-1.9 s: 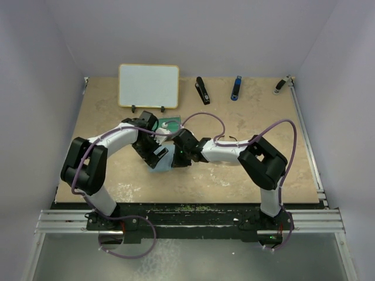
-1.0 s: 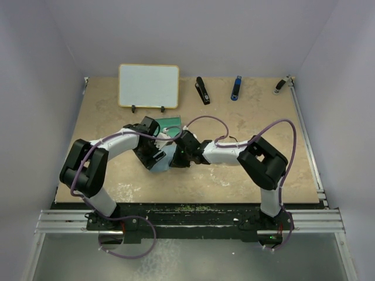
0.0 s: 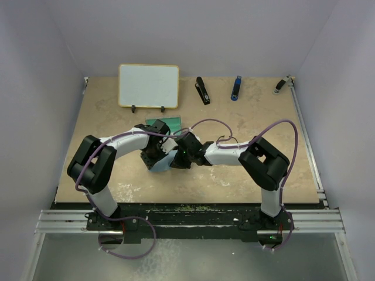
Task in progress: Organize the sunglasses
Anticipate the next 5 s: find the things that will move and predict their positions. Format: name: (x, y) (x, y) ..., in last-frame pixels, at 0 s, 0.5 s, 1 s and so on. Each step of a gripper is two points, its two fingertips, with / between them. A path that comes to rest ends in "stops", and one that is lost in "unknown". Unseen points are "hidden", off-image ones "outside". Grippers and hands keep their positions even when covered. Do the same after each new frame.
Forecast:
light blue cleaning cloth: (162, 159) (162, 158) (163, 153) (160, 154) (162, 161) (169, 170) (172, 173) (172, 173) (171, 173) (169, 163) (167, 154)
robot's left gripper: (150, 169)/(150, 169) (149, 167)/(150, 167) (152, 151)/(152, 151) (148, 151)/(148, 151) (145, 150)/(145, 150) (148, 152)/(149, 154) (156, 152)/(158, 155) (161, 164)/(162, 166) (160, 167)/(161, 169) (159, 156)/(160, 157) (161, 140)/(161, 141)
robot's right gripper: (172, 166)/(172, 166) (172, 165)/(172, 165) (172, 159)/(172, 159) (173, 156)/(173, 156) (174, 165)/(174, 165) (182, 174)/(182, 174) (188, 179)/(188, 179) (185, 178)/(185, 178) (184, 177)/(184, 177) (178, 167)/(178, 167) (176, 163)/(176, 163)

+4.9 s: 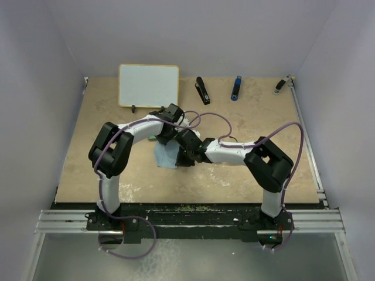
robot's left gripper: (161, 141)/(161, 142) (158, 137)/(161, 139) (152, 145)/(155, 148) (154, 148)/(160, 155) (148, 138)/(155, 145) (140, 136)/(148, 143) (144, 143)/(152, 149) (154, 151)/(160, 159) (150, 155)/(157, 161) (153, 156)/(159, 163) (160, 160)/(162, 162)
robot's right gripper: (177, 164)/(177, 164) (174, 162)/(174, 162) (175, 152)/(175, 152) (177, 145)/(177, 145) (174, 155)/(174, 155) (165, 145)/(165, 145) (175, 154)/(175, 154) (177, 163)/(177, 163) stops

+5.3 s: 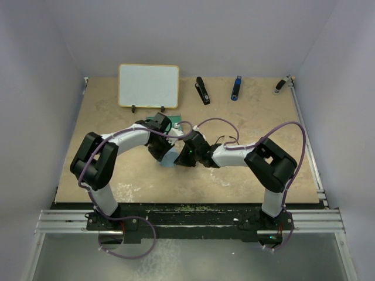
light blue cleaning cloth: (168, 156) (168, 157) (168, 157) (166, 156) (163, 154) (159, 148) (158, 146) (160, 146) (167, 150) (166, 149) (162, 150)
robot's left gripper: (161, 160)/(161, 160) (158, 162)/(159, 162) (158, 163)/(158, 163) (157, 156)/(157, 156) (156, 154)/(156, 154) (157, 149)/(157, 149) (151, 154)/(151, 154) (148, 149)/(148, 149) (143, 146)/(143, 146) (143, 145)/(143, 145) (138, 137)/(138, 137)
robot's right gripper: (176, 162)/(176, 162) (176, 163)/(176, 163) (176, 163)/(176, 163) (173, 159)/(173, 159) (171, 154)/(171, 154) (165, 140)/(165, 140) (163, 140)/(163, 140) (169, 141)/(169, 141) (173, 142)/(173, 142) (165, 139)/(165, 139) (161, 144)/(161, 144)

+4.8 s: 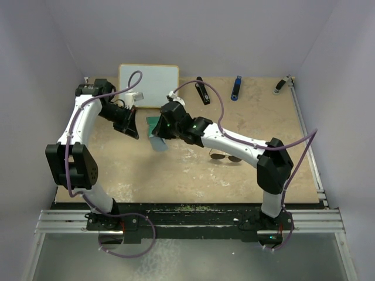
light blue cleaning cloth: (158, 143) (165, 158) (164, 163) (165, 163) (166, 162) (166, 161) (167, 161) (168, 162) (169, 162) (169, 161) (167, 157)
robot's left gripper: (139, 137)/(139, 137) (139, 140)/(139, 140) (146, 156)/(147, 157) (151, 155)/(154, 160) (153, 160)/(157, 165) (153, 160)/(158, 167) (156, 161)/(161, 168) (156, 162)/(161, 170) (159, 169)/(159, 169) (160, 166)/(160, 166) (158, 161)/(158, 161)
robot's right gripper: (154, 132)/(154, 132) (173, 170)/(173, 170) (166, 175)/(166, 175) (172, 173)/(172, 173) (172, 170)/(172, 170) (173, 167)/(173, 167) (174, 166)/(174, 166) (177, 167)/(177, 167) (178, 168)/(178, 168) (180, 167)/(180, 167) (178, 160)/(178, 160)

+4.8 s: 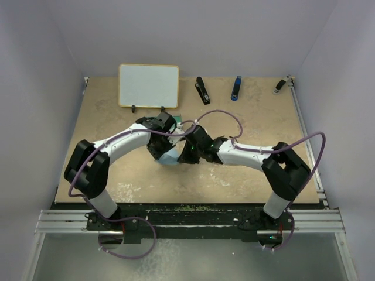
light blue cleaning cloth: (169, 157) (164, 158) (160, 159) (159, 160) (160, 159) (163, 155) stops
robot's left gripper: (159, 160)/(159, 160) (153, 160)/(153, 160) (149, 161)/(149, 161) (149, 159)/(149, 159) (148, 157)/(148, 157) (153, 148)/(153, 148) (154, 143)/(154, 143) (153, 145)/(153, 145) (152, 150)/(152, 150) (152, 154)/(152, 154) (152, 155)/(152, 155)
robot's right gripper: (179, 160)/(179, 160) (172, 157)/(172, 157) (168, 157)/(168, 157) (170, 161)/(170, 161) (171, 161)/(171, 161) (170, 149)/(170, 149) (174, 150)/(174, 150) (175, 152)/(175, 152) stops

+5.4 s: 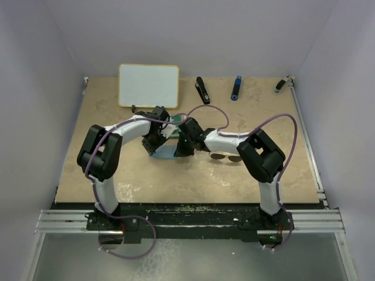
robot's left gripper: (152, 154)/(152, 154) (152, 154)/(152, 154) (151, 154)/(152, 155) (149, 153)/(151, 155) (145, 145)/(149, 149) (150, 146)/(154, 150) (151, 148)/(155, 151) (152, 148)/(155, 152) (152, 148)/(155, 151) (151, 148)/(155, 151) (149, 150)/(153, 154)
robot's right gripper: (175, 155)/(175, 155) (175, 155)/(176, 155) (174, 154)/(177, 155) (176, 152)/(180, 153) (179, 149)/(183, 150) (178, 151)/(181, 152) (176, 152)/(179, 153) (175, 152)/(177, 153) (175, 150)/(178, 151) (172, 150)/(172, 150) (174, 156)/(174, 156)

